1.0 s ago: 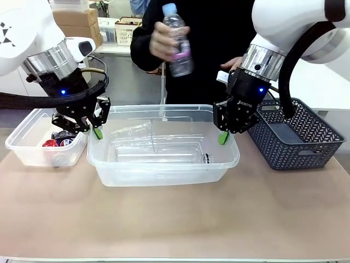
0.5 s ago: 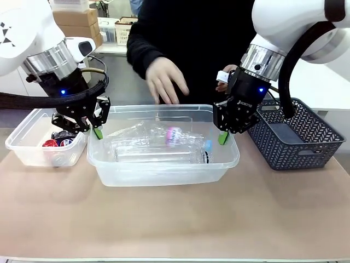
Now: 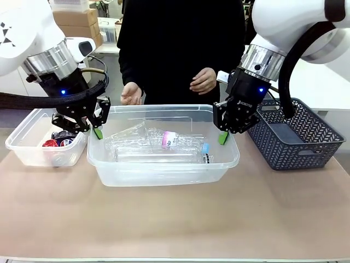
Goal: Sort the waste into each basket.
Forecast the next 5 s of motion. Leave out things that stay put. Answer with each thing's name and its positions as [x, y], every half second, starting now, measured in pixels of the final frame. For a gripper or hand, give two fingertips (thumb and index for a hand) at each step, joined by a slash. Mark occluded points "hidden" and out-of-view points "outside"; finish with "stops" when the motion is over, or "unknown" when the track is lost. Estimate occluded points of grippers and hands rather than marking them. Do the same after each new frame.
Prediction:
clear plastic bin with bottles: [163, 145] [163, 145] [160, 127] [160, 121] [160, 116] [161, 116] [165, 114] [168, 114] [169, 114] [169, 115] [169, 110]
water bottle with blue cap and pink label: [167, 141] [167, 141] [164, 127] [164, 121] [164, 117] [164, 117] [168, 115] [171, 115] [171, 115] [172, 116] [173, 111]
clear unlabeled bottle: [161, 155] [161, 155] [159, 138] [159, 131] [159, 125] [160, 125] [164, 123] [167, 122] [168, 122] [168, 122] [167, 118]
clear plastic cup: [127, 139] [127, 139] [127, 123] [129, 117] [131, 112] [133, 111] [138, 110] [143, 110] [144, 111] [145, 111] [146, 105]
hand on the left: [122, 95]/[124, 105] [118, 92]/[120, 108] [119, 87]/[124, 111] [120, 84]/[121, 108] [120, 82]/[118, 105] [121, 83]/[119, 106] [127, 86]/[124, 105] [131, 88]/[129, 106] [132, 89]/[130, 106] [133, 89]/[131, 107] [130, 84]/[129, 101]
hand on the right: [193, 78]/[190, 84] [208, 75]/[203, 102] [211, 89]/[200, 119] [208, 90]/[197, 114] [206, 90]/[195, 111] [207, 89]/[197, 111] [205, 87]/[200, 111] [205, 86]/[201, 111] [205, 87]/[201, 112] [206, 87]/[202, 112] [209, 85]/[206, 109]
robot's left gripper: [100, 137]/[98, 137] [100, 137]/[98, 137] [100, 122]/[98, 122] [108, 107]/[106, 108] [110, 111]/[108, 111] [115, 109]/[104, 112] [119, 103]/[103, 107] [124, 97]/[96, 103] [124, 97]/[97, 104] [124, 92]/[96, 99] [97, 120]/[63, 123]
robot's right gripper: [222, 143]/[221, 143] [222, 143]/[221, 143] [217, 127]/[216, 127] [208, 113]/[207, 112] [209, 114]/[208, 114] [218, 114]/[201, 110] [223, 102]/[202, 93] [225, 101]/[203, 91] [225, 102]/[202, 92] [229, 97]/[207, 86] [308, 118]/[282, 103]

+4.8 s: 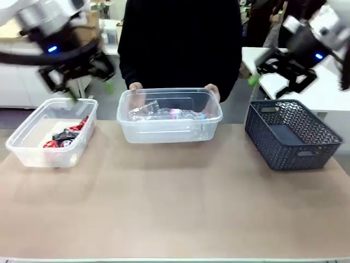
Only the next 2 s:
clear plastic bin with bottles: [170, 115] [167, 102] [132, 113] [115, 135] [114, 134]
water bottle with blue cap and pink label: [172, 116] [174, 104] [144, 114] [128, 141] [127, 140]
clear unlabeled bottle: [168, 123] [166, 110] [125, 117] [108, 130] [108, 129]
clear plastic cup: [145, 112] [147, 96] [129, 102] [129, 121] [129, 119]
hand on the left: [133, 89]/[132, 107] [125, 77]/[125, 92] [128, 84]/[125, 100] [129, 101]/[124, 106] outside
hand on the right: [206, 87]/[202, 112] [214, 82]/[211, 105] [171, 90]/[173, 106] [222, 122]/[225, 124] [219, 121]/[223, 124]
robot's left gripper: [111, 90]/[78, 99] [96, 121]/[63, 124] [98, 129]/[67, 138] [42, 65]/[31, 101] outside
robot's right gripper: [274, 97]/[251, 82] [309, 119]/[282, 105] [308, 135]/[283, 117] [348, 121]/[345, 85] outside

